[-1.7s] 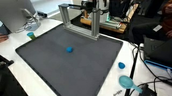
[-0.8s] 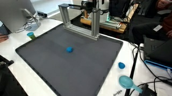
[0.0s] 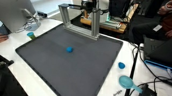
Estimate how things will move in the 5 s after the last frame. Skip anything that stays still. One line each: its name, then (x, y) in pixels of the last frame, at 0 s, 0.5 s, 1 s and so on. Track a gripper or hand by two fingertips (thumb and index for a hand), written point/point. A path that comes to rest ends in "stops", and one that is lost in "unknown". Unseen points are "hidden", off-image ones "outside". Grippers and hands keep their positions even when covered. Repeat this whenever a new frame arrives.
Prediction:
hand on the right: (163, 8)/(160, 11) (162, 5)/(158, 8) (162, 5)/(159, 9) (163, 6)/(160, 9) (164, 6)/(161, 10) (165, 6)/(162, 10) stops
gripper: outside/(92, 1) outside/(88, 2) outside/(88, 1) outside/(89, 1) outside/(90, 1) (81, 1)/(90, 2) (82, 3)/(91, 5) (82, 3)/(90, 5) (82, 3)/(91, 5) (83, 5)/(90, 6) (83, 5)/(89, 7)

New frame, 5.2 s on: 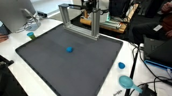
wooden dough roller: (86, 19) (86, 19) (86, 19) (86, 19) (86, 19) (85, 19) (86, 19) (86, 19) (86, 19) (84, 20) (81, 25)
hand on the right: (166, 6)/(162, 9) (165, 5)/(161, 9) (166, 4)/(163, 7) (167, 4)/(164, 7) (167, 5)/(164, 9) (167, 6)/(164, 9) (167, 6)/(164, 10) (167, 7)/(164, 10) (164, 8)/(161, 12) (162, 14)/(158, 18) (158, 11)/(154, 15)
gripper: (83, 5)/(89, 7) (82, 5)/(89, 7) (81, 5)/(88, 7) (81, 4)/(89, 5) (83, 4)/(88, 5) (82, 3)/(90, 5) (84, 4)/(88, 5) (84, 5)/(88, 6) (83, 5)/(88, 6) (81, 5)/(86, 6) (77, 10)/(82, 12)

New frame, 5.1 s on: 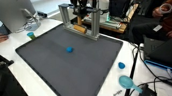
wooden dough roller: (80, 26) (78, 29) (73, 35) (69, 40) (70, 42) (69, 45) (71, 45) (73, 47) (68, 41) (66, 40) (68, 42)
hand on the left: (7, 36)/(8, 38) (7, 36)/(8, 38) (6, 34)/(7, 35) (1, 29)/(3, 27) (1, 29)/(2, 27) (1, 28)/(2, 27) (1, 28)/(2, 26) (1, 28)/(2, 26) (5, 34)/(6, 35) (7, 36)/(8, 38) (7, 36)/(8, 38)
hand on the right: (158, 11)/(154, 14) (164, 8)/(161, 12) (160, 12)/(156, 15) (163, 11)/(159, 14) (161, 12)/(157, 16) (161, 13)/(157, 16) (162, 17)/(157, 20) (161, 11)/(157, 14) (164, 10)/(161, 13) (166, 10)/(162, 14) (166, 12)/(163, 16)
gripper: (76, 11)/(81, 13) (76, 14)/(80, 15) (69, 20)/(72, 22) (65, 26)/(68, 29) (66, 28)/(69, 31) (66, 30)/(68, 34) (68, 32)/(70, 35) (70, 35)/(72, 38) (64, 26)/(65, 29) (63, 26)/(65, 28) (65, 29)/(67, 32)

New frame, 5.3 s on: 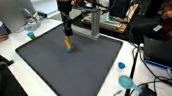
wooden dough roller: (69, 43) (70, 45) (69, 46) (68, 48) (68, 48) (68, 49) (68, 49) (69, 49) (68, 50) (68, 50) (67, 50)
hand on the right: (167, 13)/(163, 17) (163, 16)/(159, 19) (161, 19)/(157, 22) (159, 21)/(155, 24) (167, 8)/(163, 12) (161, 12)/(157, 15) (158, 15)/(154, 18) (157, 17)/(153, 20) (155, 17)/(151, 20) stops
gripper: (66, 29)/(68, 32) (67, 31)/(69, 34) (65, 33)/(67, 36) (65, 34)/(66, 38) (65, 35)/(66, 38) (64, 35)/(66, 38) (64, 35)/(65, 39) (65, 36)/(65, 39) (64, 36)/(64, 40) stops

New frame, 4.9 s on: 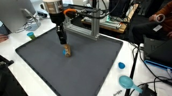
wooden dough roller: (67, 50) (66, 50) (66, 50) (66, 50) (66, 50) (66, 50) (65, 50) (65, 50) (64, 50) (63, 50) (60, 51)
blue play dough: (67, 52) (66, 52) (66, 52) (66, 52) (66, 52) (66, 52) (66, 52) (66, 52) (65, 52) (65, 52) (63, 52)
hand on the right: (154, 16)/(150, 19) (154, 16)/(150, 19) (155, 15)/(151, 17) (156, 13)/(152, 16) (157, 12)/(153, 15) (154, 14)/(150, 16) (151, 15)/(147, 18) (153, 14)/(148, 16) (161, 11)/(157, 14) (160, 12)/(155, 15) (158, 12)/(154, 15)
gripper: (63, 37)/(63, 40) (63, 37)/(63, 41) (63, 37)/(63, 41) (61, 37)/(63, 40) (61, 37)/(63, 40) (61, 37)/(63, 40) (61, 37)/(62, 40) (60, 37)/(61, 40) (60, 37)/(60, 40) (60, 37)/(59, 41) (59, 37)/(58, 41)

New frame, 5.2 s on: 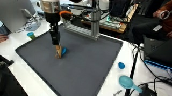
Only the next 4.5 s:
wooden dough roller: (59, 51) (52, 53) (49, 50) (49, 44) (53, 41) (59, 41) (61, 43) (66, 46) (67, 48) (68, 50)
hand on the right: (158, 12)/(154, 15) (163, 5)/(159, 7) outside outside outside outside outside outside outside outside
gripper: (57, 37)/(56, 41) (54, 39)/(52, 42) (46, 34)/(46, 37) (47, 26)/(50, 28) (47, 23)/(51, 25) (53, 25)/(59, 27) (54, 27)/(60, 28) (61, 34)/(67, 34) (63, 37)/(69, 37) (62, 39)/(68, 38)

